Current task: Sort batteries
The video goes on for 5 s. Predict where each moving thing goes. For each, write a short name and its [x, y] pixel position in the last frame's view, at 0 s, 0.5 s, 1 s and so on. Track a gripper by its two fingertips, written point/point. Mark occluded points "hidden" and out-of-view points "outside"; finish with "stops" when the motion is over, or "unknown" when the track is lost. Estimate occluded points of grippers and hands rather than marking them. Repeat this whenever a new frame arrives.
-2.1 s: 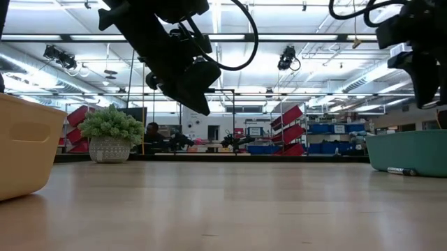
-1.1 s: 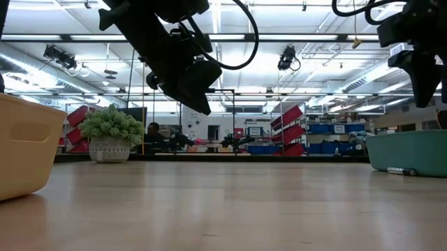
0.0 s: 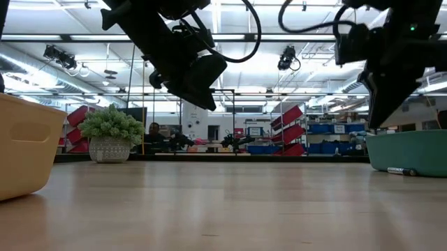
silver and black battery: [402, 172] [402, 172] [405, 172] [407, 172] [408, 172] [407, 172] [407, 172] [388, 130] [399, 72] [439, 123] hidden
green plastic basket: [415, 153] [422, 153] stops
robot's left gripper: [207, 107]/[213, 108] [207, 107]/[213, 108] [208, 108]/[213, 110] [208, 108]/[214, 110] [210, 111]/[216, 112] [209, 121]/[215, 123] [210, 121]/[215, 123] [210, 120]/[215, 123] [212, 119]/[218, 121] [216, 116]/[222, 118] [216, 116]/[222, 118]
robot's right gripper: [375, 127]/[374, 127] [399, 135]/[399, 135] [412, 140]/[403, 140] [435, 173]/[404, 166] [436, 176]/[403, 169] [428, 176]/[399, 171] [422, 175]/[402, 172] [402, 131]/[384, 132] [410, 70]/[394, 76] outside/[440, 122] outside/[436, 122]

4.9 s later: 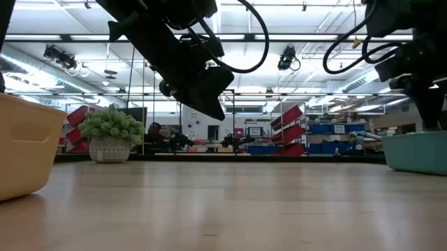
robot's left gripper: [216, 116]/[222, 118] [210, 36]/[214, 35] outside outside outside outside outside/[124, 0] [119, 4]/[125, 4] stops
robot's right gripper: outside/[438, 128] [377, 52]/[364, 60] outside [336, 3]/[340, 7] [315, 31]/[320, 32] [359, 103]/[361, 102] [374, 127]/[374, 127] [419, 151]/[419, 151] [423, 164]/[423, 164] [394, 161]/[394, 161] [372, 144]/[372, 144]

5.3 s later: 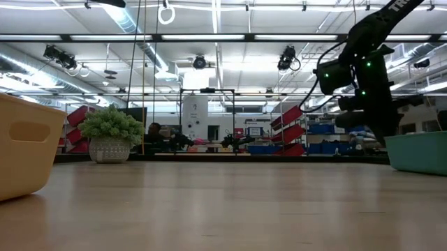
green plastic basket: [427, 153] [427, 153] [430, 153] [430, 153] [430, 153] [430, 153] [434, 153] [439, 153] stops
robot's right gripper: [385, 147]/[387, 146] [399, 148]/[413, 144] [413, 171]/[433, 166] [413, 173]/[422, 171] [365, 159]/[366, 159] [418, 136]/[418, 136] [414, 147]/[414, 147] [407, 145]/[407, 145] [425, 162]/[425, 162] [370, 153]/[370, 153] [360, 144]/[362, 143]

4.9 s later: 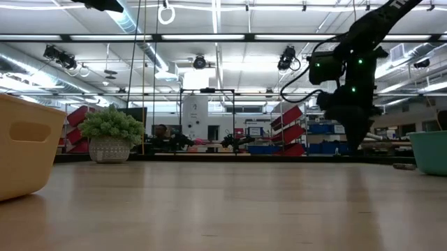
dark battery: [404, 167] hidden hidden [413, 166] hidden hidden [431, 170] [426, 169] [426, 169] [427, 169] [402, 163]
green plastic basket: [439, 153] [439, 153] [439, 153] [439, 153] [439, 153] [439, 153] [444, 152] [446, 150] [446, 149] stops
robot's right gripper: [352, 150]/[353, 150] [413, 155]/[422, 151] [428, 172]/[443, 166] [401, 166]/[415, 163] [388, 165]/[401, 163] [396, 153]/[396, 153] [437, 160]/[434, 159] [430, 171]/[426, 168] [421, 162]/[415, 158] [428, 175]/[420, 170] [417, 177]/[417, 177]

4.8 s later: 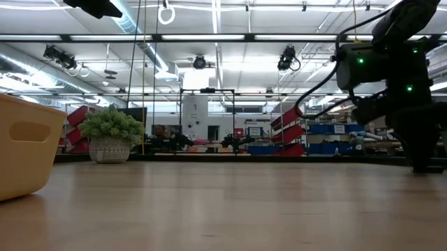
dark battery: [427, 169] [365, 153] hidden hidden hidden hidden hidden hidden hidden hidden hidden
robot's left gripper: [117, 13]/[122, 15] [117, 13]/[122, 15] [123, 10]/[128, 9] [128, 6]/[133, 3] [128, 6]/[134, 3] [137, 3]/outside [85, 46]/[74, 35] outside outside outside outside
robot's right gripper: [423, 178]/[419, 176] [361, 156]/[361, 156] [226, 4]/[226, 5] outside outside outside [238, 40]/[234, 44] [272, 55]/[272, 59] stops

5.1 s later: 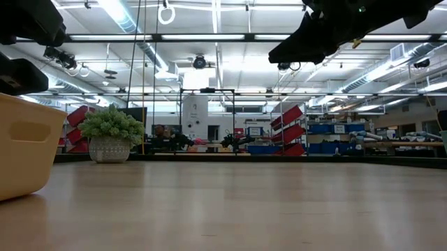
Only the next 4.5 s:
yellow plastic basket: [22, 146] [21, 146] [24, 136] [29, 137] [36, 145] [42, 151] stops
robot's left gripper: outside outside outside outside outside [24, 106]/[6, 105] outside outside [125, 15]/[120, 12] [116, 82]/[113, 84]
robot's right gripper: [270, 57]/[270, 60] [270, 57]/[270, 60] [270, 57]/[270, 60] [270, 57]/[270, 60] [276, 71]/[278, 73] [294, 67]/[295, 69] outside outside outside [353, 15]/[353, 15]

